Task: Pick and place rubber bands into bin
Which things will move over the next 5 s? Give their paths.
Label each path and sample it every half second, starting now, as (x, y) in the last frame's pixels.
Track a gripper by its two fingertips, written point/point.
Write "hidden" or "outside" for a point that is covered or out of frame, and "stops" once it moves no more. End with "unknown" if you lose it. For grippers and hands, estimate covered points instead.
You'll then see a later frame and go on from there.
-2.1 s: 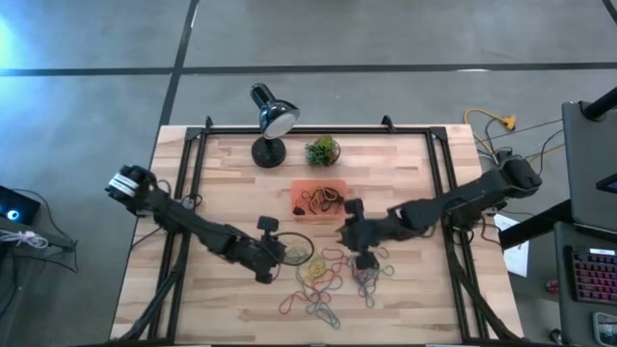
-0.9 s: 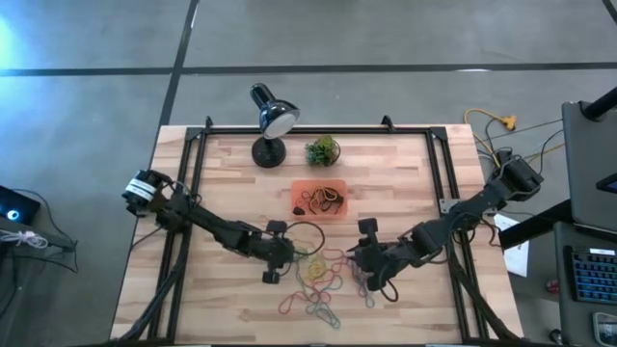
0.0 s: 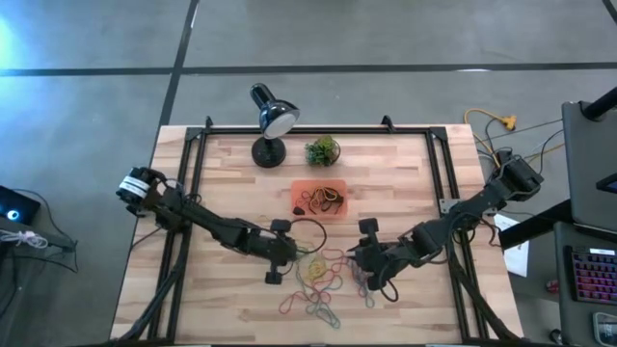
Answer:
green rubber band: (297, 254) (304, 230) (310, 210) (315, 200) stops
robot's left gripper: (297, 258)/(297, 258) (313, 242)/(313, 242) (316, 194)/(316, 194) (313, 191)/(313, 193) (310, 199)/(311, 203) (304, 254)/(304, 257) stops
robot's right gripper: (349, 256)/(349, 251) (350, 255)/(349, 251) (350, 255)/(349, 251) (350, 255)/(349, 251) (358, 253)/(358, 249) (368, 272)/(367, 267) (369, 270)/(368, 266) stops

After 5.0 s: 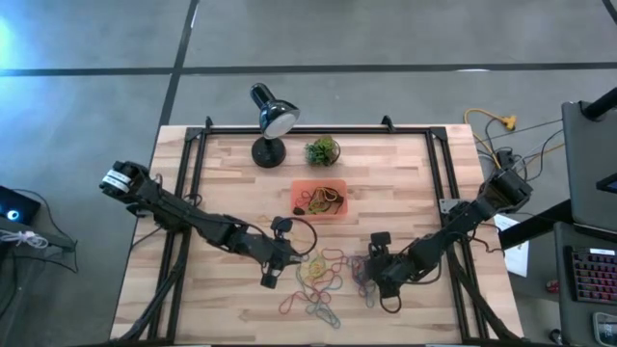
blue rubber band: (378, 271) (377, 270) (373, 266) (362, 253) (347, 223) (333, 189) (324, 187) (322, 195) stops
robot's right gripper: (369, 266)/(368, 262) (370, 264)/(370, 263) (370, 263)/(370, 263) (360, 248)/(360, 248) (345, 211)/(345, 211) (332, 176)/(332, 176) (322, 178)/(322, 178) (320, 188)/(320, 188) (320, 191)/(321, 185) (335, 214)/(335, 207) (360, 248)/(360, 243)

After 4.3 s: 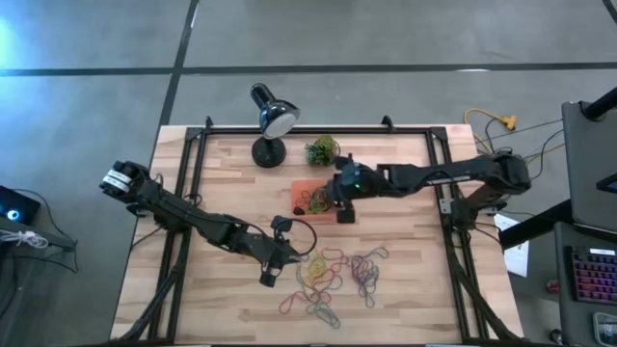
yellow rubber band: (314, 271) (314, 271) (314, 271) (314, 271) (313, 271) (312, 271) (313, 270) (314, 262) (318, 236) (321, 211) (323, 199)
robot's left gripper: (301, 255)/(300, 259) (299, 261)/(299, 265) (304, 274)/(304, 277) (307, 271)/(306, 275) (305, 269)/(305, 272) (305, 270)/(304, 273) (303, 271)/(303, 271) (312, 254)/(312, 254) (319, 217)/(319, 217) (320, 185)/(320, 185) (319, 190)/(319, 190)
robot's right gripper: (324, 198)/(324, 190) (354, 242)/(353, 236) (362, 253)/(362, 249) stops

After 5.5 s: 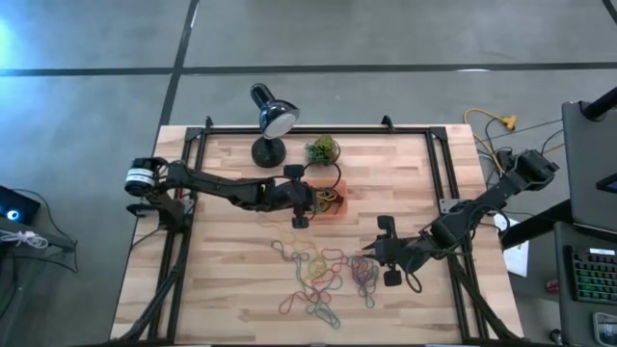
red rubber band: (362, 272) (362, 272) (362, 272) (362, 272) (362, 272) (362, 272) (362, 272) (355, 262) (348, 252) (341, 235) (328, 198)
robot's left gripper: (315, 191)/(315, 195) (278, 203)/(279, 207) (273, 238)/(273, 243) (288, 254)/(288, 259) stops
robot's right gripper: (364, 254)/(363, 250) (366, 253)/(366, 249) (369, 265)/(368, 261) (365, 269)/(364, 265) (358, 268)/(357, 264) (360, 266)/(359, 262) (359, 266)/(358, 262) (358, 264)/(358, 264) (355, 258)/(355, 258) (342, 221)/(342, 221) (328, 188)/(328, 188)

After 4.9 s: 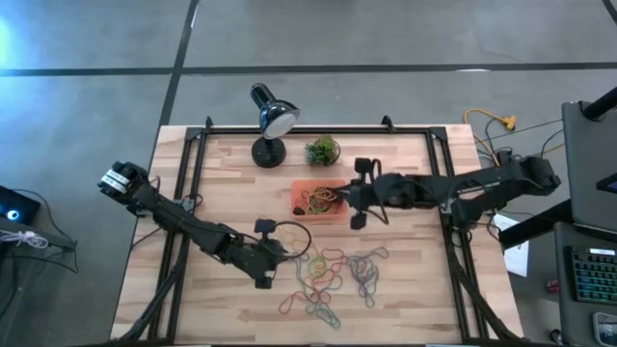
red rubber band: (330, 199) (319, 198) stops
robot's left gripper: (288, 252)/(288, 257) (289, 253)/(288, 257) (289, 253)/(288, 257) (284, 247)/(283, 251) (283, 250)/(283, 254) (286, 253)/(285, 257) (285, 260)/(284, 264) (282, 267)/(281, 271) (281, 269)/(281, 269) (291, 260)/(291, 260) (306, 242)/(306, 242)
robot's right gripper: (332, 190)/(332, 190) (318, 189)/(318, 189) (321, 199)/(321, 195) (326, 235)/(323, 228) (336, 270)/(334, 264) (340, 279)/(337, 275) (340, 279)/(338, 275) (340, 279)/(338, 275) (340, 279)/(338, 275) (341, 277)/(339, 274) (341, 274)/(339, 270)

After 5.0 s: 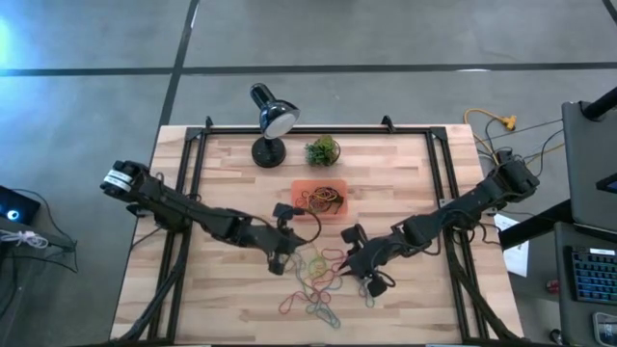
gray-brown rubber band: (286, 263) (286, 263) (286, 263) (287, 264) (288, 262) (290, 258) (292, 254) (305, 220) (315, 200) stops
robot's left gripper: (306, 242)/(306, 242) (290, 257)/(290, 257) (288, 268)/(288, 268) (291, 267)/(288, 273) (289, 269)/(288, 273) (290, 266)/(290, 266) (295, 249)/(295, 249) (305, 208)/(305, 208) (313, 184)/(313, 184) (312, 190)/(312, 190) (312, 190)/(312, 190)

